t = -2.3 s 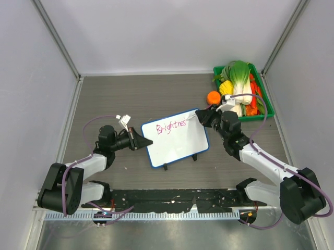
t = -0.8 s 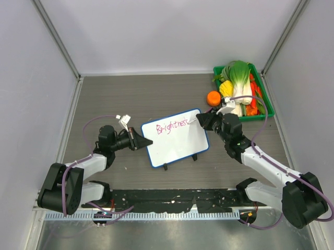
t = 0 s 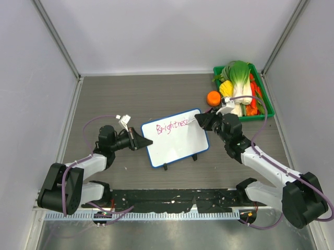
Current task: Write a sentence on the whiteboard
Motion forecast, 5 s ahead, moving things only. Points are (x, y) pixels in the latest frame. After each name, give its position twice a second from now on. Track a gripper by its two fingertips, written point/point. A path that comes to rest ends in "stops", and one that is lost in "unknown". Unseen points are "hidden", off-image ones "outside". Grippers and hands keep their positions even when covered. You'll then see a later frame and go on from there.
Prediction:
white marker with magenta cap: (199, 117) (205, 111) (207, 111) (207, 112) (204, 111) (203, 112) (204, 114) (204, 112) (203, 110) stops
robot's right gripper: (197, 115)/(198, 116) (203, 107)/(204, 107) (205, 110)/(206, 110) (205, 110)/(206, 110) (202, 109)/(204, 110) (201, 110)/(203, 110) (202, 113)/(204, 113) (202, 112)/(203, 112) (202, 107)/(203, 107) stops

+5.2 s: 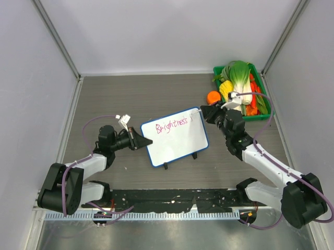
white marker with magenta cap: (205, 108) (204, 110) (205, 111) (206, 112) (206, 112) (205, 109) (206, 110) (211, 110) (216, 108) (217, 111) (215, 114)
robot's right gripper: (203, 107)/(204, 107) (204, 108)/(205, 108) (204, 109)/(205, 110) (204, 112)/(206, 113) (204, 111)/(205, 111) (204, 108)/(206, 108) (205, 108)/(207, 108) (206, 112)/(208, 112) (213, 106)/(214, 107) (214, 109)/(216, 109) (213, 112)/(214, 113)

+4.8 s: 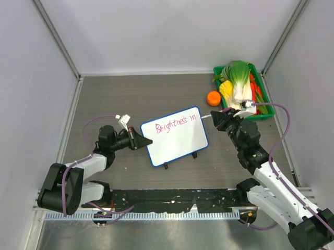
white marker with magenta cap: (216, 113) (214, 114) (212, 116) (211, 117) (207, 118) (187, 125) (182, 127) (180, 128) (174, 128) stops
robot's left gripper: (151, 141)/(151, 141) (151, 141)/(151, 141) (151, 141)/(151, 141) (151, 141)/(151, 141) (151, 141)/(151, 141) (151, 141)/(151, 141) (151, 141)/(151, 141) (151, 141)/(151, 141) (151, 141)/(151, 141) (150, 141)/(151, 141) (138, 141)/(147, 140)
robot's right gripper: (213, 112)/(215, 112) (212, 113)/(213, 114) (210, 115)/(212, 115) (209, 116)/(211, 116) (204, 117)/(206, 117) (183, 124)/(184, 124) (180, 125)/(182, 125) (177, 127)/(179, 126) (170, 129)/(171, 128) (169, 127)/(170, 127) (172, 127)/(174, 126)

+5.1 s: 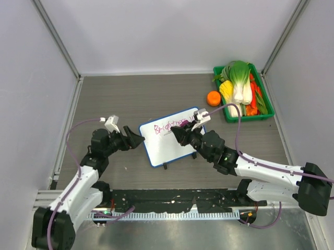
white marker with magenta cap: (176, 128) (175, 125) (178, 122) (180, 122) (181, 121) (183, 123) (184, 127) (183, 128) (182, 128) stops
robot's left gripper: (134, 139)/(144, 137) (132, 118)/(143, 118) (159, 123)/(166, 128) (168, 129)/(170, 131) (170, 130)/(171, 130) (169, 132)/(170, 132) (171, 137)/(171, 137) stops
robot's right gripper: (172, 127)/(174, 127) (172, 122)/(174, 121) (171, 123)/(172, 123) (173, 122)/(174, 122) (175, 122)/(176, 122) (179, 125)/(182, 121) (176, 133)/(176, 131) (175, 133)/(175, 132) (174, 133)/(174, 132) (171, 135)/(171, 134) (171, 133)/(171, 133)

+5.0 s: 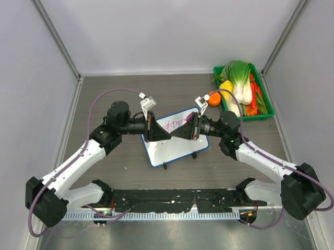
white marker with magenta cap: (180, 127) (181, 127) (185, 128) (187, 128) (182, 132) (176, 132) (173, 131) (172, 131) (173, 132) (174, 133) (174, 129)
robot's left gripper: (171, 136)/(171, 137) (168, 134)/(171, 139) (139, 130)/(153, 132) (141, 142)/(150, 138) (152, 138)/(153, 137) stops
robot's right gripper: (171, 134)/(171, 133) (171, 133)/(171, 132) (179, 129)/(180, 129) (182, 129)/(183, 129) (174, 136)/(176, 135) (168, 135)/(170, 134) (165, 133)/(167, 132) (165, 134)/(166, 133) (165, 135)/(167, 134) (168, 137)/(169, 137) (167, 131)/(169, 130)

